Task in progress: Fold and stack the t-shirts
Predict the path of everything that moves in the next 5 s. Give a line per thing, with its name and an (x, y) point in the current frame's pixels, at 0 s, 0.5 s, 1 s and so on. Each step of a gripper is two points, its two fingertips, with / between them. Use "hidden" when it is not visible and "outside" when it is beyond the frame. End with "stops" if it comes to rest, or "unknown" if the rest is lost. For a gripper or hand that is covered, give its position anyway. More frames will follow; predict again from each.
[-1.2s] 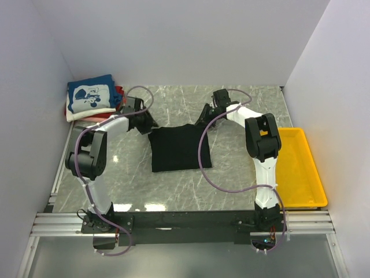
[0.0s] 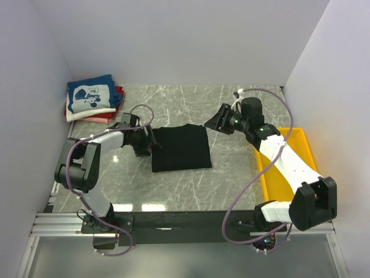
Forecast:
black t-shirt: (180, 148) (179, 145) (147, 114) (121, 104) (111, 95) (107, 93) (102, 91) (95, 89) (92, 93) stops
robot's left gripper: (150, 155)/(161, 148) (159, 145)/(159, 145) (130, 101)/(130, 101) (109, 87)/(109, 87) (102, 72)/(102, 72) (95, 71)/(95, 71) (88, 71)/(88, 71) (76, 75)/(78, 75) (68, 77)/(83, 73) (87, 92)/(103, 81) (147, 118)/(164, 112)
robot's right gripper: (205, 124)/(211, 126) (209, 125)/(213, 126) (210, 131)/(214, 132) (209, 137)/(214, 138) (208, 137)/(212, 138) (204, 138)/(209, 139) (201, 138)/(205, 139) (197, 140)/(202, 140) (197, 140)/(203, 141) (198, 137)/(206, 138) (202, 136)/(211, 137)

